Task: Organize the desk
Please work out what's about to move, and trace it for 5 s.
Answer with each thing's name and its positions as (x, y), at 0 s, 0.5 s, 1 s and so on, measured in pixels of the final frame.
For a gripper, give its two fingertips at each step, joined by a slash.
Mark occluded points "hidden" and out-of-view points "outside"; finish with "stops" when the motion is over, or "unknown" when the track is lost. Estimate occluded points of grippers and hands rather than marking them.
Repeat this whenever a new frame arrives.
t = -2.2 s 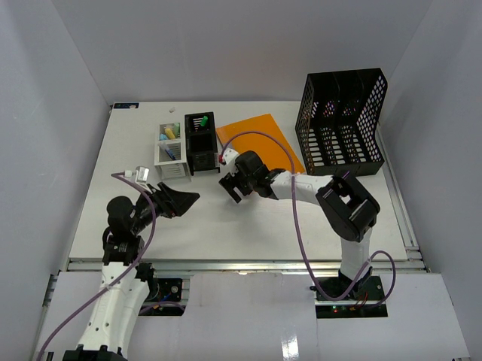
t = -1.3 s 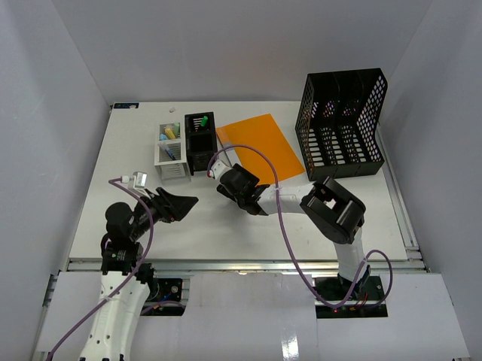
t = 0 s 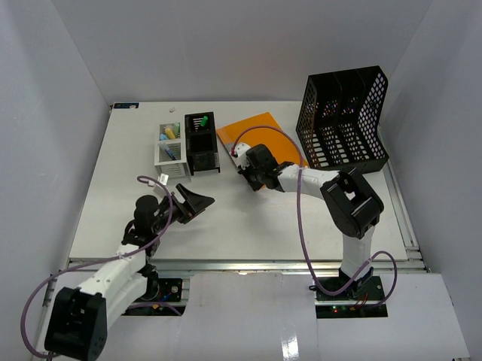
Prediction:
orange folder: (261, 150) (260, 158) (260, 163) (263, 164) (269, 164) (270, 163) (268, 161) (266, 167) (266, 183) (265, 198) (262, 203)
robot's left gripper: (204, 207)/(213, 199) (223, 193)/(236, 184) (231, 185)/(243, 175) (242, 180)/(247, 175) (251, 175)/(251, 175) (249, 166)/(249, 166) (233, 178)/(233, 178) (233, 184)/(234, 184) (235, 189)/(235, 190) (235, 198)/(235, 199) (231, 203)/(232, 203)
robot's right gripper: (249, 183)/(250, 183) (246, 190)/(247, 190) (247, 193)/(248, 192) (247, 194)/(248, 194) (246, 200)/(258, 185) (284, 164)/(300, 144) (299, 161)/(311, 147) (298, 166)/(304, 151) (300, 171)/(305, 153) (295, 175)/(292, 148) (285, 175)/(287, 145)

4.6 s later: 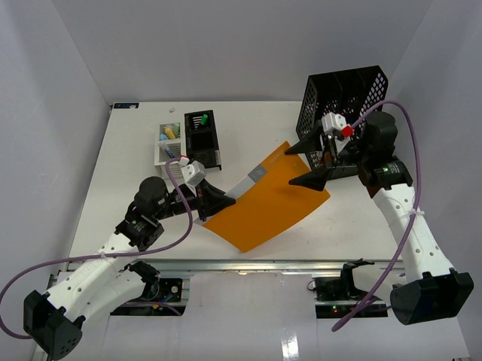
orange folder: (265, 199) (261, 204) (261, 202) (261, 202) (262, 202) (253, 197) (248, 185) (246, 174) (250, 172) (249, 164) (241, 150)
robot's left gripper: (235, 199)/(236, 200) (230, 203)/(230, 204) (231, 203)/(231, 203) (232, 199)/(233, 202) (242, 186)/(246, 199) (242, 192)/(242, 195) (222, 186)/(223, 188) (219, 175)/(220, 178) (221, 173)/(222, 176) (221, 167)/(222, 169) (211, 155)/(213, 157)
robot's right gripper: (288, 180)/(285, 152) (285, 172)/(288, 143) (279, 180)/(276, 154) (279, 173)/(279, 171) (273, 176)/(273, 174) (274, 183)/(274, 158) (299, 162)/(303, 138) (299, 171)/(303, 152) (289, 175)/(284, 167) (291, 185)/(287, 164) (292, 182)/(291, 155)

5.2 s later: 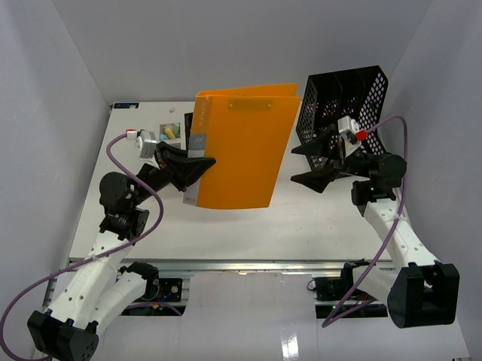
orange folder: (241, 147) (242, 147) (240, 147) (241, 149) (244, 152) (248, 157) (254, 159) (264, 159) (295, 124) (346, 85) (351, 79)
robot's left gripper: (213, 155)/(214, 157) (214, 158)/(215, 160) (212, 155)/(213, 158) (214, 155)/(216, 158) (214, 158)/(215, 160) (219, 162)/(219, 165) (222, 162)/(223, 165) (212, 151)/(221, 166) (188, 155)/(204, 173) (175, 176)/(194, 193) (175, 183)/(194, 199)
robot's right gripper: (291, 176)/(291, 150) (282, 158)/(287, 137) (280, 159)/(285, 139) (279, 168)/(280, 145) (278, 154)/(287, 134) (279, 166)/(280, 141) (278, 162)/(278, 160) (284, 155)/(284, 154) (310, 116)/(311, 116) (367, 77)/(368, 77) (376, 73)/(377, 73)

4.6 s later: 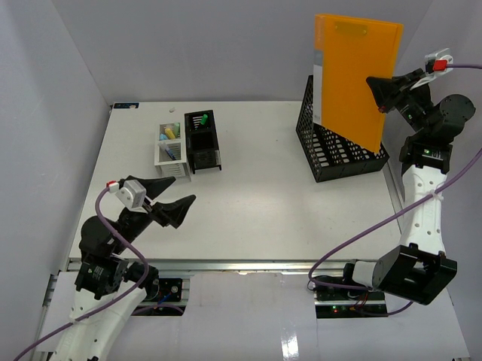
orange folder: (353, 80) (350, 79) (347, 78) (332, 83) (327, 104) (325, 120) (326, 120) (326, 115) (327, 105) (327, 98) (327, 100)
robot's left gripper: (175, 177)/(194, 193) (175, 184)/(194, 200) (176, 190)/(194, 205) (177, 191)/(195, 205) stops
robot's right gripper: (368, 77)/(369, 76) (376, 73)/(376, 73) (361, 75)/(362, 74) (340, 78)/(341, 78) (327, 109)/(327, 109) (322, 126)/(334, 120) (323, 107)/(340, 99) (324, 97)/(331, 95) (330, 96)/(330, 95) (332, 85)/(333, 85) (333, 94)/(334, 94)

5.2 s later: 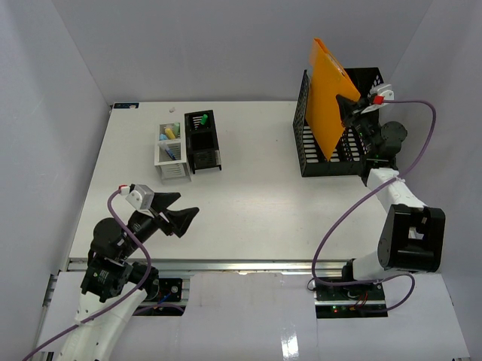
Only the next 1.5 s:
orange folder: (328, 100) (328, 103) (328, 108) (329, 112)
robot's right gripper: (337, 95)/(338, 94) (334, 98)/(335, 98) (330, 114)/(355, 105) (330, 154)/(354, 142)

